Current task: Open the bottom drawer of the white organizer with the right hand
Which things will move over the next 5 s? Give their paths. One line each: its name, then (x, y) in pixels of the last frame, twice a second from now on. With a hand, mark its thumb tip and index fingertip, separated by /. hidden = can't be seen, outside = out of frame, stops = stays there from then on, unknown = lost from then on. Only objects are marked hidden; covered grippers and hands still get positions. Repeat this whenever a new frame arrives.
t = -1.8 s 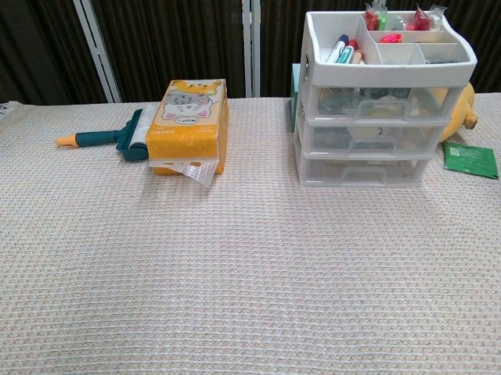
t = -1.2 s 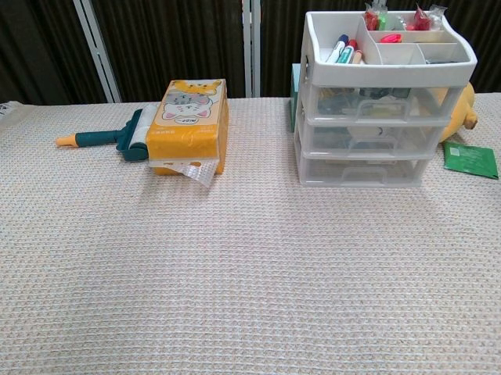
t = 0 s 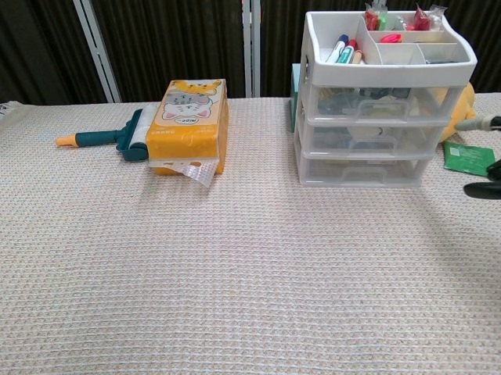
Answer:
clear plastic bottom drawer: (361, 157) (361, 157) (361, 157) (361, 157) (361, 157) (361, 157) (360, 160) (360, 167) stops
five-fingered robot hand: (465, 190)/(456, 127) (395, 166)/(402, 167) (355, 167)/(353, 175) (345, 168)/(344, 179) (351, 163)/(347, 177) (353, 165)/(347, 175) (353, 171)/(345, 179) (351, 182)/(343, 191) (346, 201)/(337, 204) (358, 201)/(345, 186) (379, 195)/(368, 171)

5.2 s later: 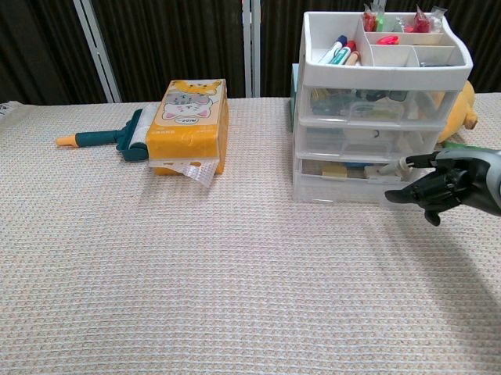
white drawer organizer: (375, 99) (375, 100) (375, 99) (377, 107) stops
clear plastic bottom drawer: (359, 171) (360, 177) (361, 192) (360, 209) (361, 217) stops
yellow eraser: (334, 171) (334, 176) (334, 193) (332, 206) (331, 213) stops
small blue packet: (358, 162) (359, 163) (362, 179) (361, 194) (362, 199) stops
five-fingered robot hand: (387, 195)/(379, 172) (391, 214)/(382, 197) (396, 235)/(383, 217) (405, 253)/(383, 231) (407, 258)/(385, 222) (404, 252)/(381, 201) (382, 212)/(371, 168) (362, 212)/(356, 171) (337, 223)/(334, 195) (331, 226)/(325, 195) (339, 229)/(328, 198)

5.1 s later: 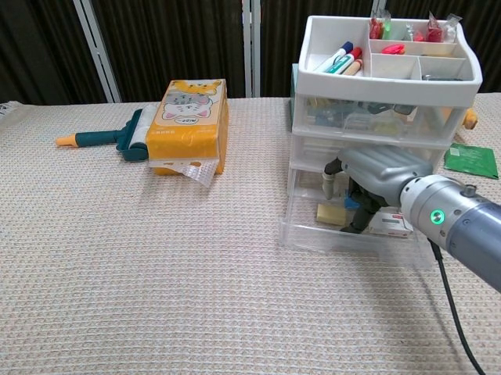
yellow eraser: (331, 215) (331, 213) (331, 207) (332, 208) (333, 209) (334, 209) (335, 211) (337, 213) (338, 216) (349, 199) (394, 175)
five-fingered robot hand: (341, 230)/(329, 198) (337, 230)/(323, 205) (341, 231)/(319, 194) (343, 231)/(322, 201) (338, 230)/(323, 207) (342, 230)/(326, 202) (341, 229)/(326, 203) (338, 228)/(326, 206) (337, 229)/(329, 209) (353, 210)/(345, 189) (403, 188)/(394, 164)

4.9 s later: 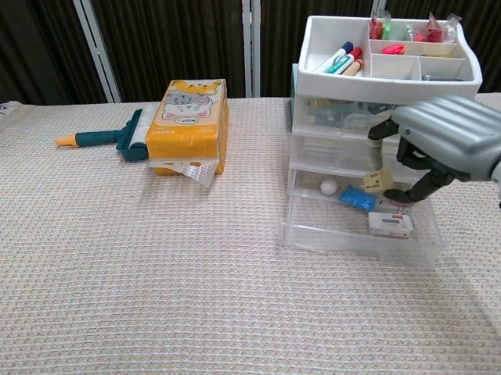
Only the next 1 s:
white drawer organizer: (378, 110) (381, 109) (395, 115)
clear plastic bottom drawer: (361, 218) (364, 218) (402, 223)
yellow eraser: (377, 180) (462, 152) hidden
small blue packet: (358, 198) (359, 198) (388, 206)
five-fingered robot hand: (386, 193)/(377, 170) (469, 166)/(462, 142) outside

